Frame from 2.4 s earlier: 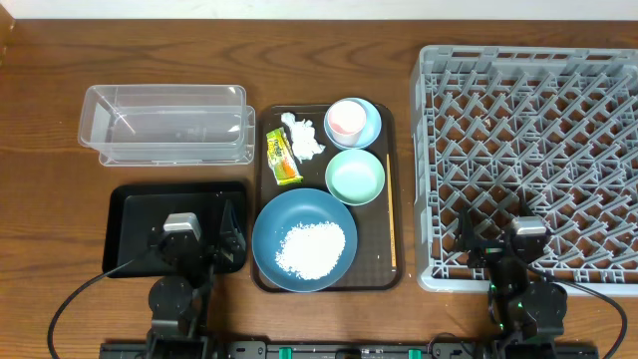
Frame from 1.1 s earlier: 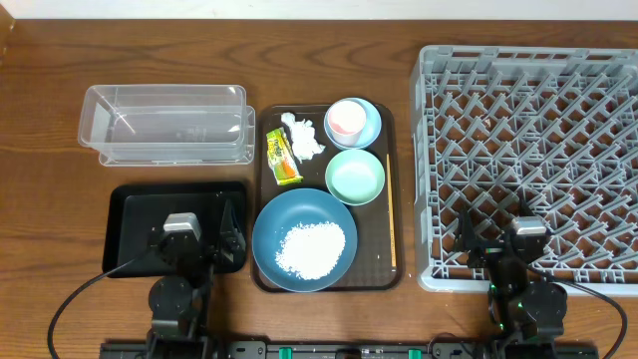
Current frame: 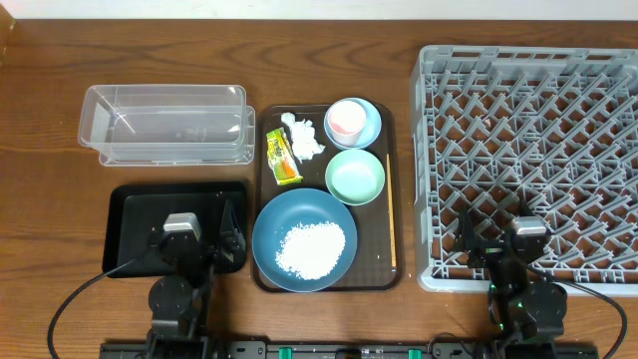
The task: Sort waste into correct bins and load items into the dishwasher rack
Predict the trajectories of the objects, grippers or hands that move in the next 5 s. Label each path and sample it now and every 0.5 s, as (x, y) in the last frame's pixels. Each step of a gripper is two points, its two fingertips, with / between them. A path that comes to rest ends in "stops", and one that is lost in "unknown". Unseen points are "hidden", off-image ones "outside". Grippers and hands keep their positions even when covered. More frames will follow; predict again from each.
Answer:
robot's left gripper: (178, 207)/(229, 204) (178, 207)/(229, 203) (242, 210)/(274, 221) (248, 214)/(283, 220) (263, 207)/(304, 209) (292, 218)/(342, 228) (313, 230)/(362, 236) (335, 242)/(368, 250) (348, 247)/(377, 254) (350, 245)/(367, 249) (354, 245)/(361, 247)

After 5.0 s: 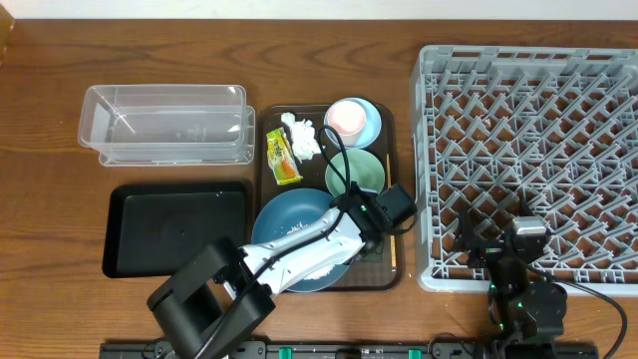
large blue plate: (304, 240) (299, 238) (293, 234) (272, 222) (224, 202) (199, 192) (195, 191) (202, 193) (199, 191) (198, 187) (182, 184)
pile of white rice: (311, 250) (305, 248) (297, 243) (271, 231) (226, 221) (202, 214) (194, 213) (198, 216) (193, 231) stops
robot's left gripper: (354, 245)/(361, 247) (353, 247)/(354, 247) (353, 243)/(355, 244) (329, 218)/(331, 218) (270, 183)/(271, 183) (240, 165)/(241, 164) (219, 158)/(220, 158) (212, 163)/(213, 162) (192, 163)/(192, 162) (184, 158)/(184, 158) (166, 158)/(166, 157)

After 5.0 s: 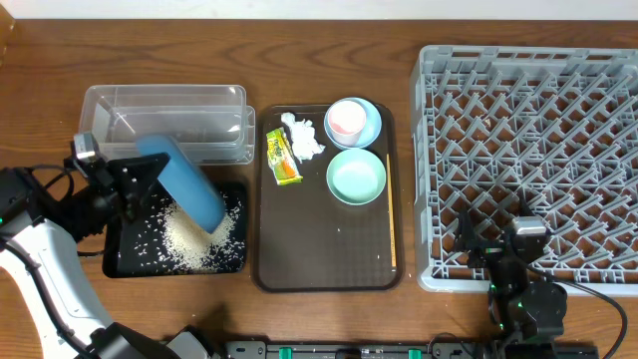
large blue plate: (182, 184) (183, 193) (228, 218) (218, 223) (267, 236) (303, 232) (305, 236) (306, 240) stops
robot's left gripper: (166, 158)/(166, 157) (175, 173)/(175, 172) (227, 204)/(227, 204) (243, 216)/(244, 216) (309, 240)/(310, 240) (357, 244)/(358, 244) (367, 252)/(368, 252) (352, 256)/(370, 261) (345, 239)/(384, 253) (338, 185)/(392, 200) (325, 166)/(383, 175)

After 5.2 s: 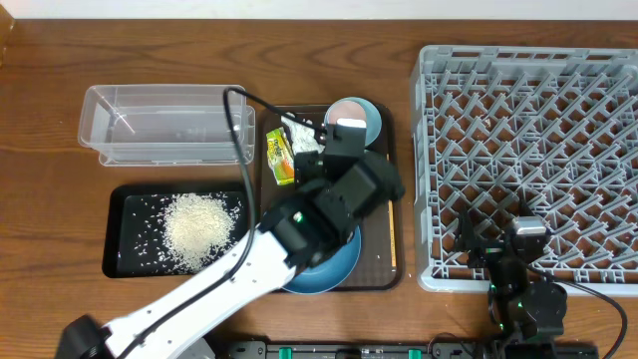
robot's left gripper: (321, 153)/(376, 157) (320, 167)/(372, 173) (338, 178)/(388, 187) (346, 205)/(390, 229) (373, 157)/(419, 183) (377, 167)/(420, 192) (360, 161)/(403, 182) (243, 125)/(290, 116) (248, 132)/(288, 117) (277, 146)/(317, 140) (275, 161)/(317, 157)

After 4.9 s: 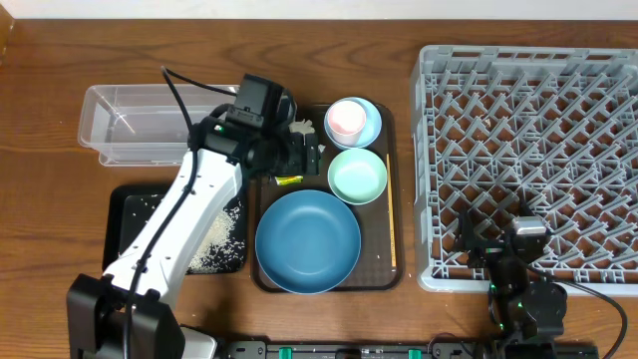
robot's left gripper: (279, 162)/(321, 158) (211, 148)/(255, 134) (95, 191)/(128, 151) (87, 197)/(117, 155) stops
robot's right gripper: (462, 205)/(516, 202) (462, 205)/(516, 202) (462, 205)/(516, 202) (439, 214)/(477, 196) (446, 237)/(455, 205) (412, 179)/(446, 167) (278, 217)/(319, 180) (234, 284)/(262, 246) (264, 284)/(285, 262) (259, 292)/(278, 271) (267, 281)/(279, 268)

